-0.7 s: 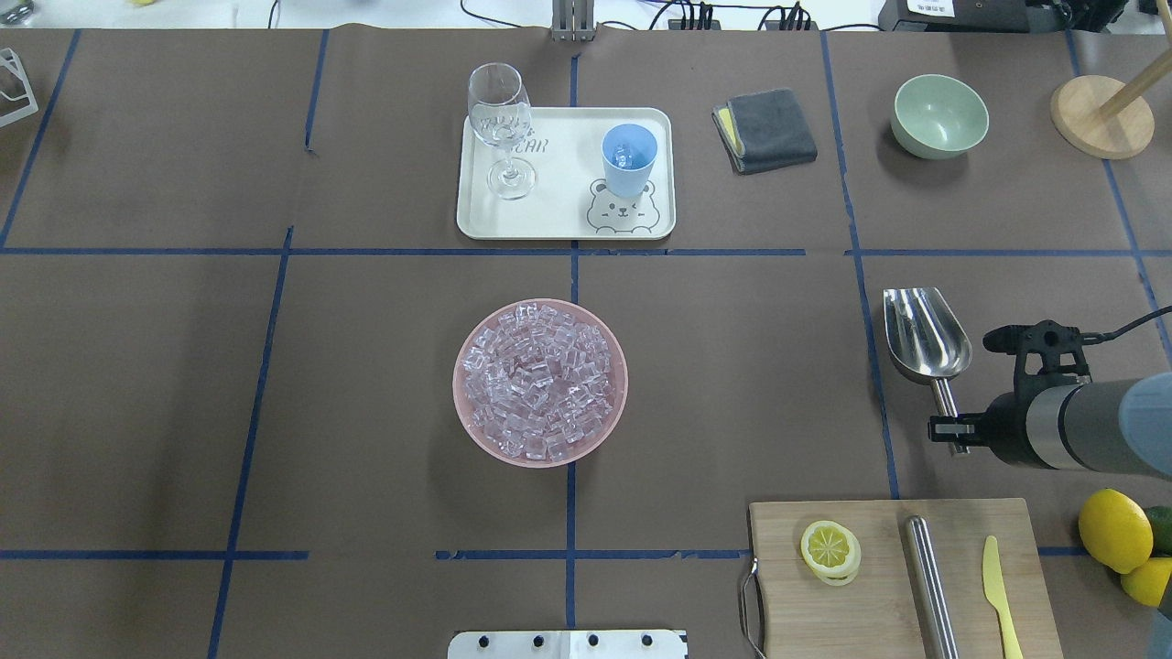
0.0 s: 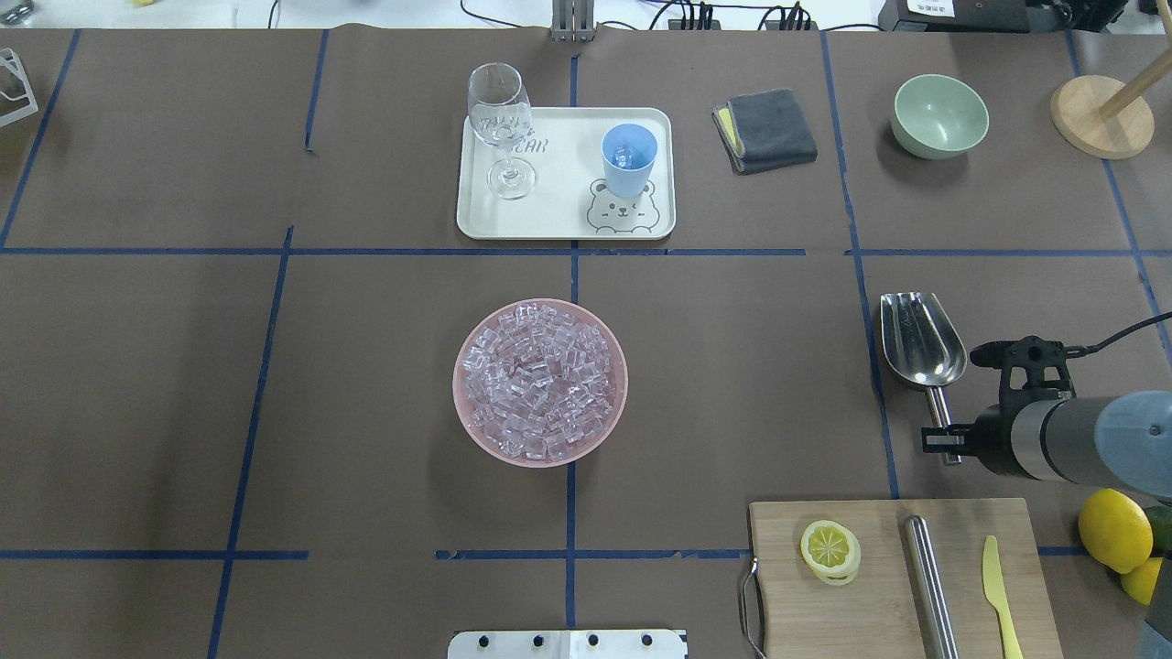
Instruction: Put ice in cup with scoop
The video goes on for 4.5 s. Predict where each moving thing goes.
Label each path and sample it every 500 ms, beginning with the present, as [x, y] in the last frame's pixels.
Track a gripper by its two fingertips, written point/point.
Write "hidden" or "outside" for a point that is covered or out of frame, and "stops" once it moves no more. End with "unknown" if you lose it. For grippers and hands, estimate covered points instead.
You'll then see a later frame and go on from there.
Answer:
robot's right gripper: [924, 438]/[940, 438] [902, 441]/[952, 440] [938, 413]/[1010, 409] [1042, 334]/[1115, 320] outside outside outside outside stops

